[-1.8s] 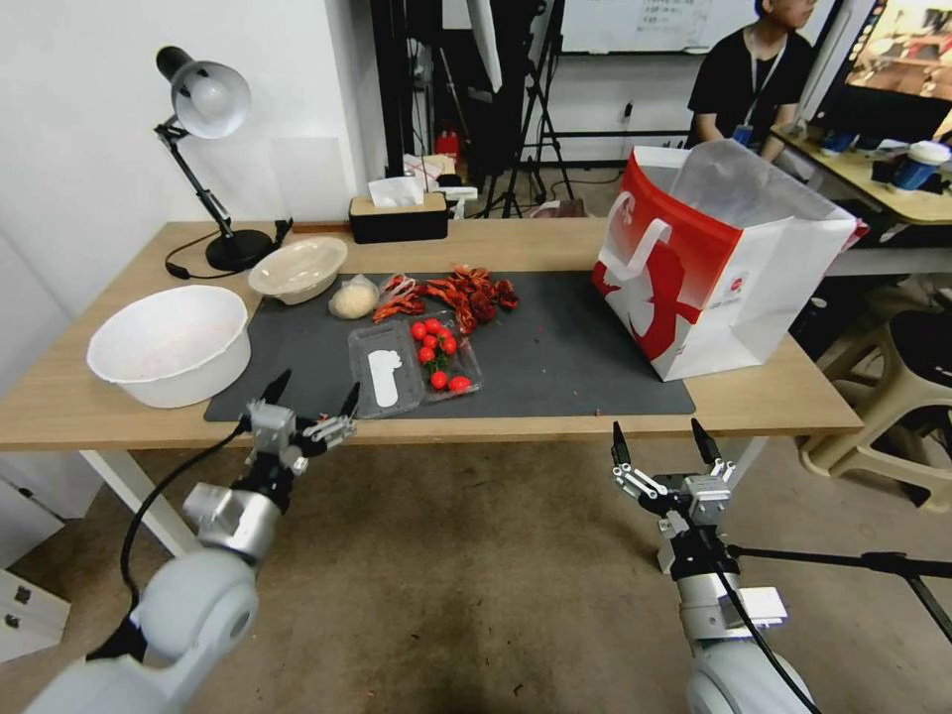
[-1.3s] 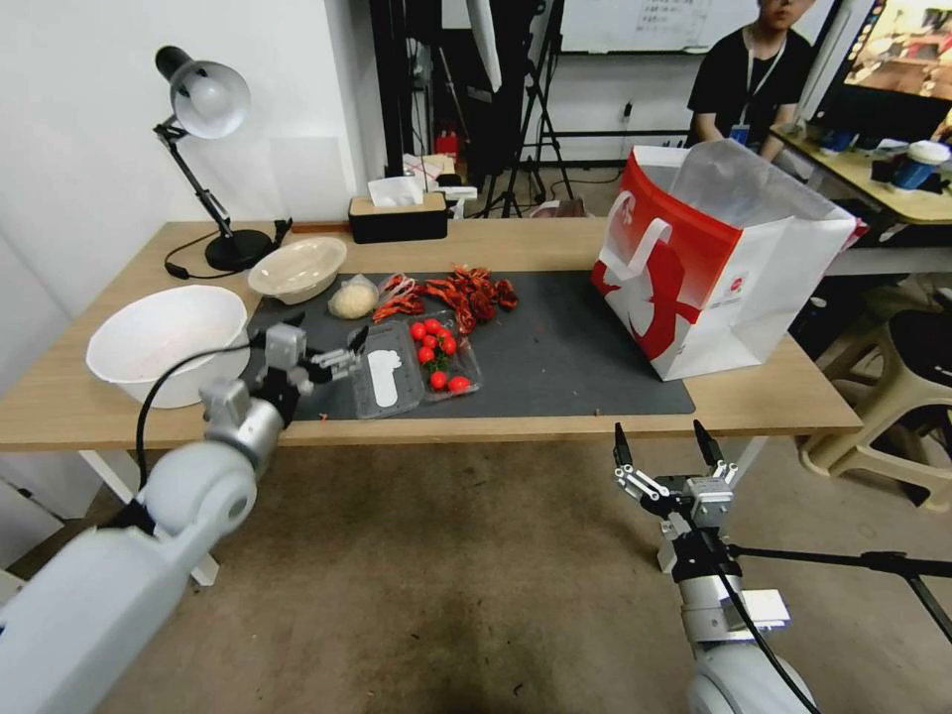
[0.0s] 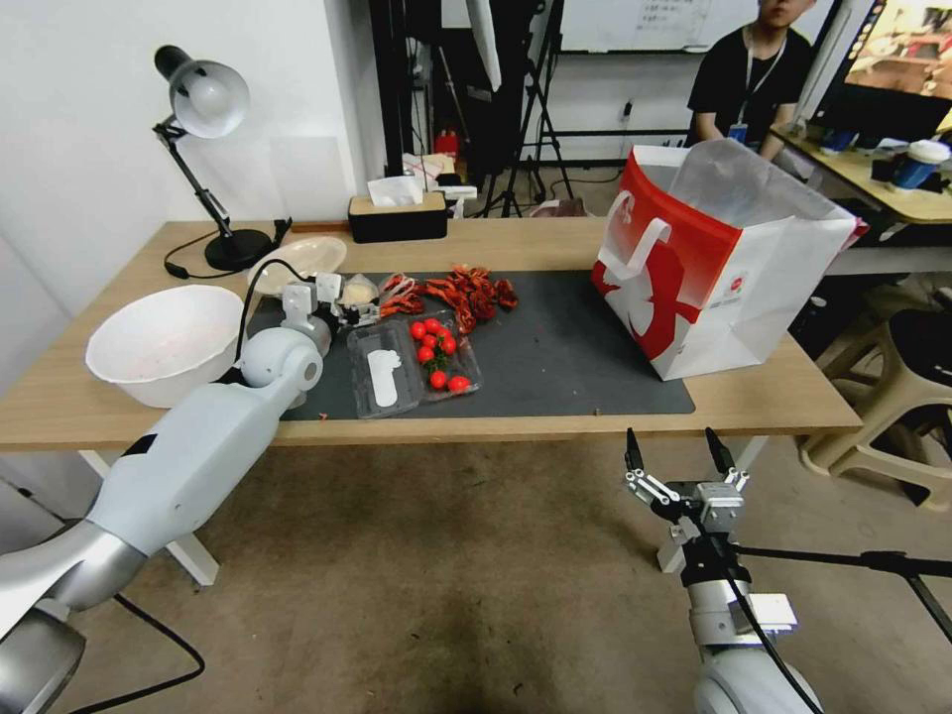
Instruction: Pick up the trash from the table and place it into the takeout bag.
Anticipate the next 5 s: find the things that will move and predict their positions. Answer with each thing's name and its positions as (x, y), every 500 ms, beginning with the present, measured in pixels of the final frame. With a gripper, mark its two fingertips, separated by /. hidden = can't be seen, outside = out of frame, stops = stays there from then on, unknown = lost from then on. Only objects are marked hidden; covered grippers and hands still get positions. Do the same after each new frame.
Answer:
bun in clear plastic bag: (360, 295) (367, 290) (374, 286) (385, 241) (489, 156) (616, 118) (721, 115) hidden hidden hidden hidden
robot's left gripper: (326, 295)/(378, 299) (330, 291)/(377, 294) (342, 298)/(359, 298) (366, 276)/(368, 276) (462, 148)/(464, 148) (636, 121)/(638, 121) (725, 117)/(728, 118) (746, 145)/(759, 153) (716, 135)/(761, 166) (694, 125)/(758, 162) (574, 153)/(637, 180)

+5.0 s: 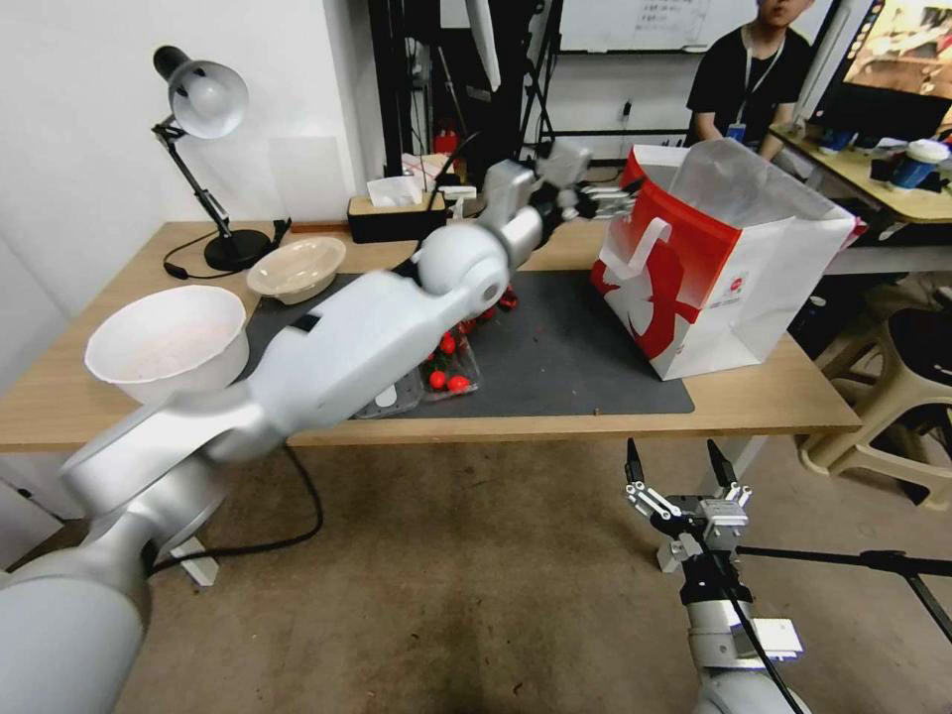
robot's left gripper: (574, 153)/(637, 180) (393, 210)/(459, 226) (298, 308)/(371, 318) (244, 411)/(323, 407) (246, 442)/(322, 436) (260, 381)/(333, 383) (284, 319)/(345, 308) (307, 302)/(356, 276) (317, 308)/(356, 269) (303, 302)/(333, 256) (293, 296)/(316, 248)
robot's right gripper: (707, 442)/(629, 442) (702, 434)/(625, 435) (701, 425)/(623, 428) (698, 421)/(620, 425) (697, 424)/(619, 428) (699, 423)/(621, 427) (698, 421)/(620, 425) (700, 423)/(623, 426) (699, 430)/(622, 431) stops

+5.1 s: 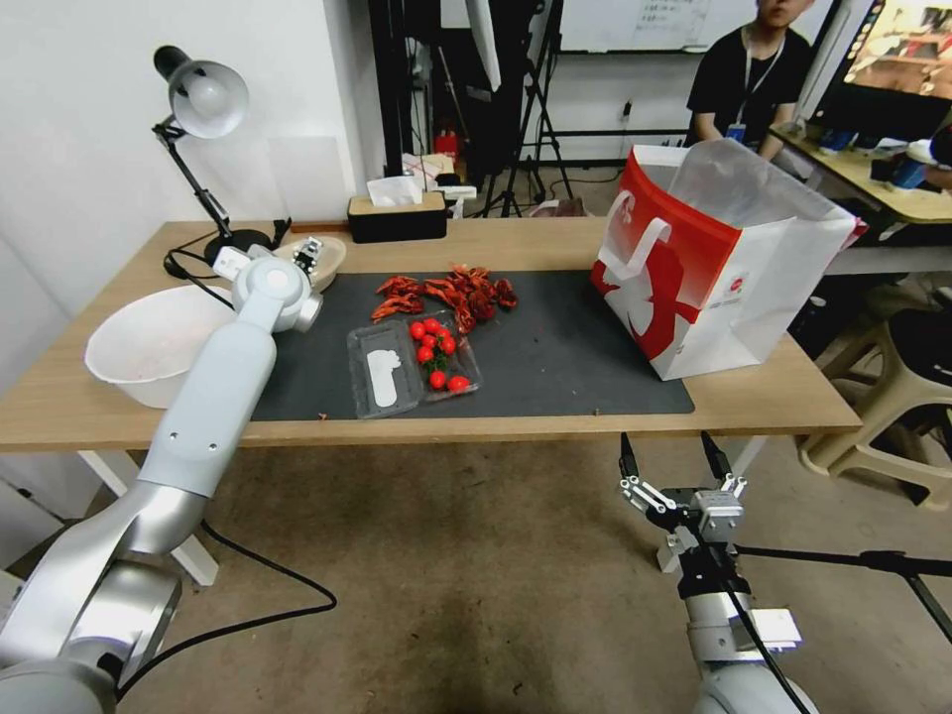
beige disposable bowl: (297, 269) (297, 269) (299, 268) (333, 218) (367, 167) (449, 92) (674, 61) (733, 115) (707, 164) hidden hidden
robot's left gripper: (290, 297)/(313, 249) (284, 301)/(307, 254) (281, 293)/(294, 265) (285, 281)/(288, 276) (300, 221)/(301, 219) (425, 92)/(427, 90) (620, 59)/(624, 58) (684, 97)/(688, 99) (688, 96)/(715, 113) (656, 87)/(723, 127) (551, 127)/(621, 150)

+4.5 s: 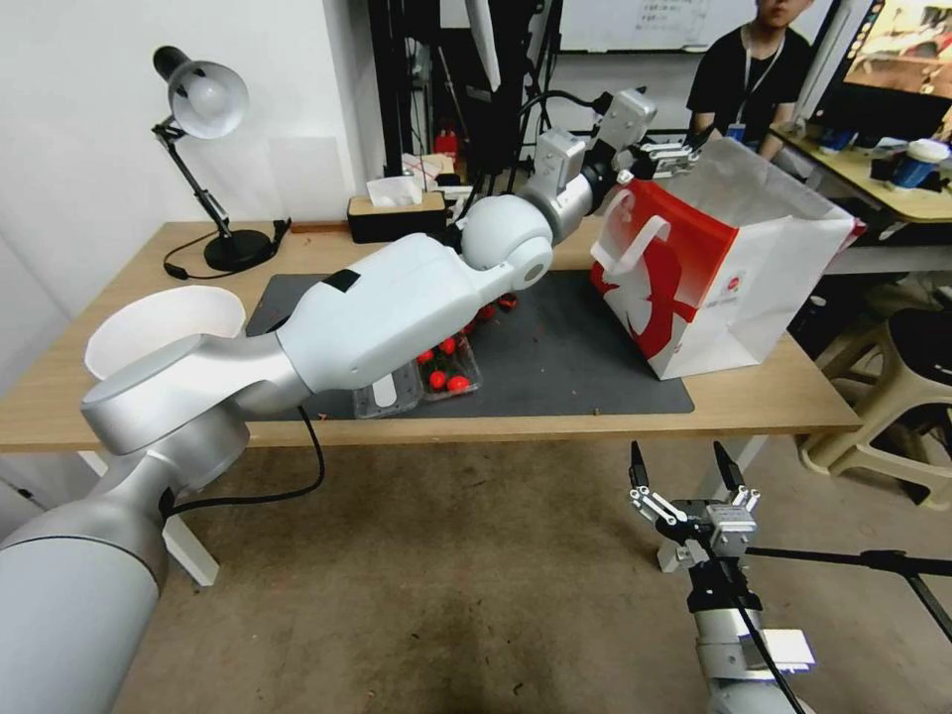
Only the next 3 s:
robot's left gripper: (656, 87)/(723, 127) (551, 127)/(621, 150) (385, 229)/(451, 242) (300, 323)/(368, 332) (271, 368)/(341, 372) (247, 437)/(321, 434) (245, 452)/(319, 447)

